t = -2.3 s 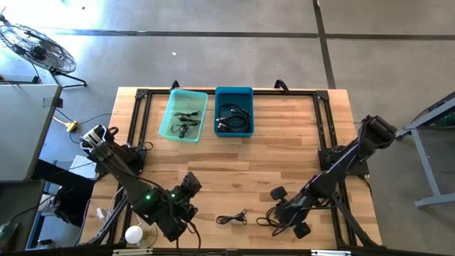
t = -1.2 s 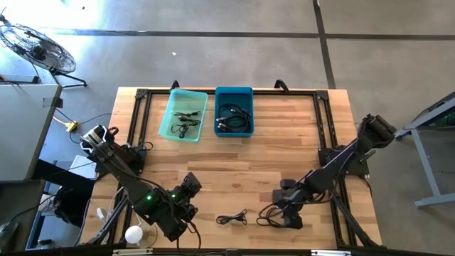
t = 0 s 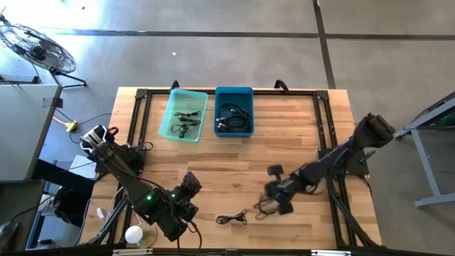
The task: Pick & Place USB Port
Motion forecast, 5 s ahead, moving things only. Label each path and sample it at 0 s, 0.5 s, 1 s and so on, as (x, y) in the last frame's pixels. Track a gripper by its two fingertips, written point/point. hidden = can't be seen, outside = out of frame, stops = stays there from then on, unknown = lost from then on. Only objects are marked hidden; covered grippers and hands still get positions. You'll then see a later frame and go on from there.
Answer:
thick black coiled cable: (267, 206) (240, 144) (233, 121) stops
robot's right gripper: (268, 194)/(267, 193) (241, 136)/(241, 136) (233, 112)/(233, 112) (227, 116)/(228, 111) (240, 164)/(236, 155) (246, 207)/(241, 196) (242, 211)/(237, 201) (241, 221)/(236, 212) (241, 226)/(236, 218) (238, 221)/(237, 220) (236, 208)/(236, 207)

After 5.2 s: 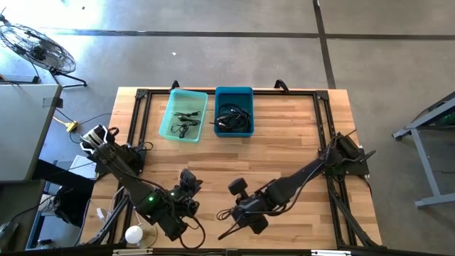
thin black bundled USB cable: (231, 212) (225, 197) (219, 192) (219, 191) (218, 190) (218, 190) (218, 190) (216, 186) (212, 172) (192, 135) (187, 114)
robot's left gripper: (203, 181)/(201, 186) (214, 195)/(210, 205) (216, 195)/(212, 205) (221, 187)/(217, 196) (220, 186)/(217, 192) (219, 183)/(216, 191) (217, 182)/(216, 183) (216, 180)/(216, 180) (206, 170)/(206, 170) (189, 135)/(189, 135) (172, 107)/(172, 107)
robot's right gripper: (237, 208)/(236, 207) (231, 196)/(231, 195) (224, 191)/(224, 191) (224, 190)/(224, 190) (224, 191)/(224, 190) (225, 193)/(224, 193) (224, 193)/(224, 192) (224, 193)/(222, 186) (237, 178)/(235, 168) (250, 165)/(251, 156) (251, 168)/(252, 158)

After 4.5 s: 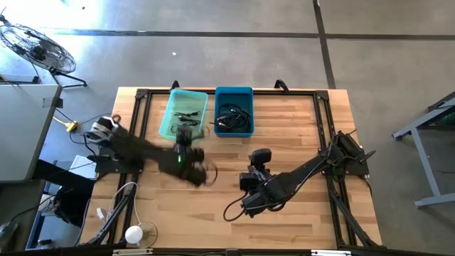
thin black bundled USB cable: (192, 135) (187, 114) (189, 111) (193, 107) stops
robot's left gripper: (189, 135)/(189, 135) (172, 107)/(172, 107) (181, 104)/(182, 108) (177, 95)/(180, 106) (170, 91)/(172, 104) (133, 101)/(136, 115) (144, 120)/(145, 133) (171, 130)/(172, 142) (173, 141)/(173, 141) (173, 146)/(173, 146) (173, 148)/(173, 148)
robot's right gripper: (250, 165)/(251, 156) (251, 168)/(252, 158) (252, 169)/(253, 159) (249, 161)/(250, 153) (271, 133)/(277, 122) (301, 111)/(308, 99) (294, 128)/(297, 118) (279, 145)/(280, 144) (273, 150)/(273, 150) (273, 145)/(273, 145) (274, 145)/(274, 145)

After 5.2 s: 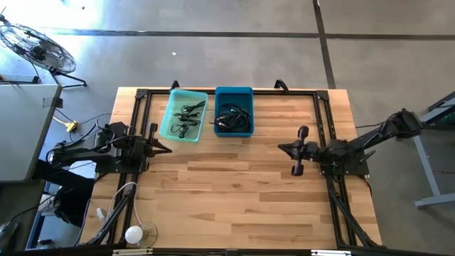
robot's left gripper: (172, 152)/(172, 152) (172, 153)/(172, 153) (172, 150)/(172, 150) (173, 147)/(173, 147) (173, 140)/(173, 140) stops
robot's right gripper: (277, 147)/(277, 147) (290, 144)/(290, 144) (296, 140)/(296, 140) (292, 138)/(292, 138) stops

